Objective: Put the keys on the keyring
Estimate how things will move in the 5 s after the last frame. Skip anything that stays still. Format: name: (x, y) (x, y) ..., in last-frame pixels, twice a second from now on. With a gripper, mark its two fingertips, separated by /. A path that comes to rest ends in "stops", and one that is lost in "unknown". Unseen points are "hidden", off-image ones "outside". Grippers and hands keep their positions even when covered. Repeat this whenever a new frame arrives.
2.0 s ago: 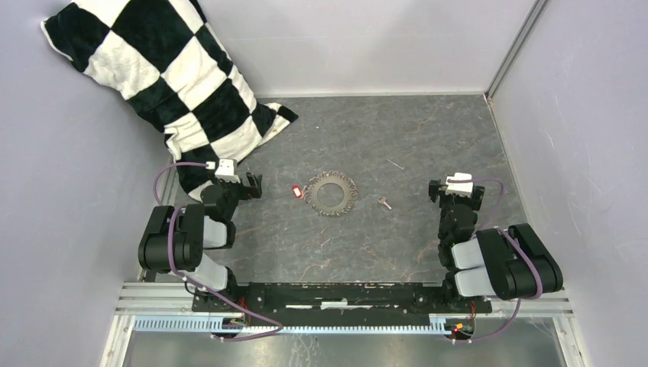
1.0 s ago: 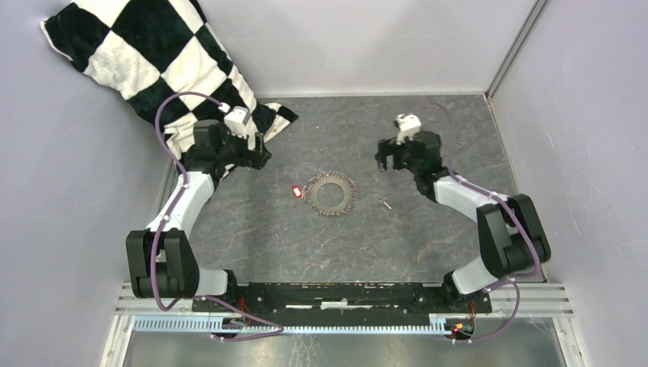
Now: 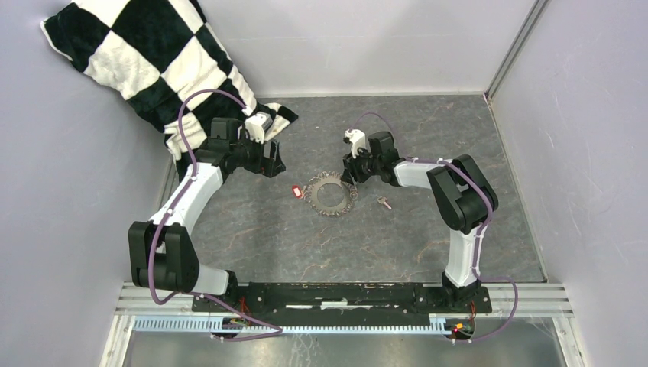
large metal keyring with red tag: (330, 193) (330, 193) (330, 194) (330, 195) (330, 195) (330, 196) (331, 199) (310, 205) (304, 215) (295, 215) (295, 211)
robot's left gripper: (265, 160)/(284, 167) (266, 162)/(284, 170) (269, 166)/(285, 173) (271, 169)/(285, 175) (272, 172)/(284, 177) (272, 173)/(283, 178) (274, 173)/(285, 178) (283, 176)/(290, 185) (286, 194)/(286, 204) (290, 199)/(290, 204) (285, 202)/(285, 204)
robot's right gripper: (342, 179)/(348, 173) (337, 170)/(343, 164) (330, 177)/(337, 168) (320, 178)/(326, 168) (312, 185)/(315, 179) (311, 185)/(313, 181) (312, 182)/(312, 182) (303, 187)/(303, 187) (297, 198)/(297, 198) (292, 203)/(292, 203) (294, 197)/(294, 197)

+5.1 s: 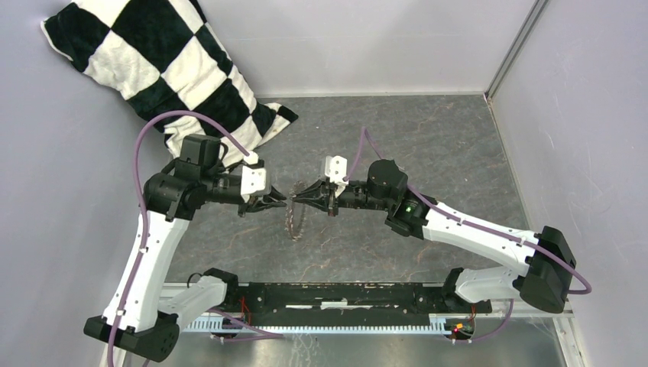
large metal keyring with red tag: (296, 210) (289, 212) (291, 216) (293, 221) stops
robot's right gripper: (293, 198)/(293, 198) (292, 198)/(292, 198) (290, 200)/(290, 200) (288, 203)/(288, 200) (300, 208)/(303, 185) (297, 216)/(298, 200) (290, 214)/(289, 210) (289, 210)/(289, 210) (294, 211)/(294, 211) (294, 206)/(294, 206) (293, 204)/(293, 204)

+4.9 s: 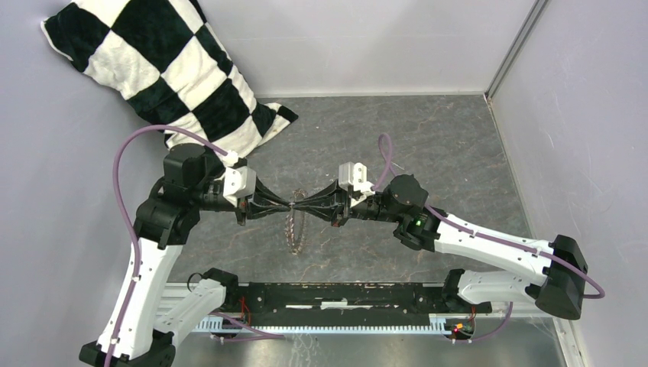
large metal keyring with red tag: (296, 221) (298, 218) (296, 220) (292, 227) (288, 234) stops
small silver key: hidden hidden hidden hidden (385, 203) (385, 203) (385, 203) (385, 203) hidden (367, 208) (359, 213)
robot's left gripper: (291, 206)/(291, 207) (292, 204)/(292, 204) (291, 206)/(291, 206) (288, 215)/(288, 215) (283, 223)/(283, 223) stops
robot's right gripper: (293, 205)/(293, 205) (292, 203)/(292, 203) (293, 207)/(293, 204) (324, 201)/(330, 180) (355, 189)/(369, 178) (381, 199)/(398, 192) (385, 201)/(396, 197) (381, 198)/(385, 196) (380, 191)/(380, 191) (359, 209)/(360, 208) (365, 215)/(372, 211)

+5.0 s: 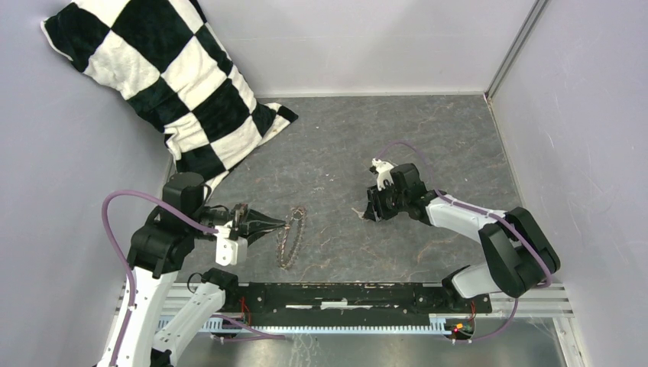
robot's right gripper: (365, 216)/(373, 212) (364, 219)/(371, 217) (367, 218)/(368, 218) (358, 196)/(358, 196) (356, 216)/(366, 213) (348, 201)/(358, 197) (342, 212)/(352, 207) (336, 221)/(345, 217) (352, 209)/(361, 205) (361, 216)/(368, 212) (362, 212)/(368, 210)

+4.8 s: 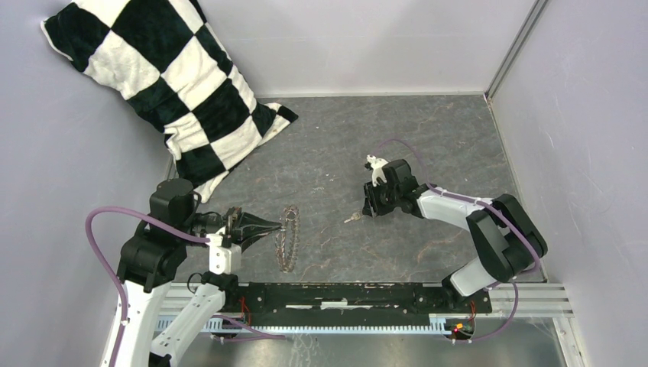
large metal keyring with red tag: (288, 238) (288, 237) (287, 241) (287, 245) (289, 249) (294, 246) (290, 252) (285, 258) (286, 255) (291, 254) (293, 255)
small silver key: (352, 217) (352, 217) (352, 217) hidden (335, 211) (319, 222) (311, 234) (304, 243) (314, 239) (314, 234) (305, 234)
robot's left gripper: (282, 226)/(282, 226) (282, 226)/(282, 226) (282, 227)/(282, 227) (282, 232)/(282, 232) (285, 239)/(285, 239) (289, 238)/(289, 238) (284, 245)/(284, 245) (279, 245)/(279, 245) (282, 243)/(282, 243) (287, 242)/(287, 242) (290, 240)/(290, 240)
robot's right gripper: (363, 212)/(369, 209) (361, 213)/(366, 210) (360, 213)/(360, 213) (345, 195)/(345, 195) (333, 202)/(333, 202) (319, 214)/(319, 214) (304, 237)/(304, 237) (303, 238)/(303, 238) (312, 230)/(312, 230) (313, 226)/(313, 226) (304, 232)/(304, 232)

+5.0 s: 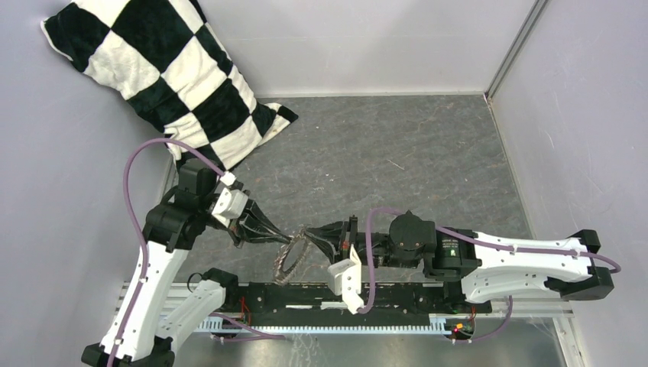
large metal keyring with red tag: (293, 255) (292, 258) (297, 240) (295, 250) (289, 252) stops
small silver key: (305, 234) (309, 234) (341, 238) (330, 240) hidden hidden (343, 224) (343, 223) (343, 223) hidden hidden
robot's right gripper: (303, 233)/(303, 233) (302, 236)/(302, 236) (344, 232)/(344, 232) (364, 219)/(364, 219) (351, 216)/(351, 216) (339, 216)/(341, 212) (335, 209)/(350, 189) (353, 189)/(377, 176) (350, 205)/(368, 195) (341, 219)/(354, 210) (338, 224)/(347, 216)

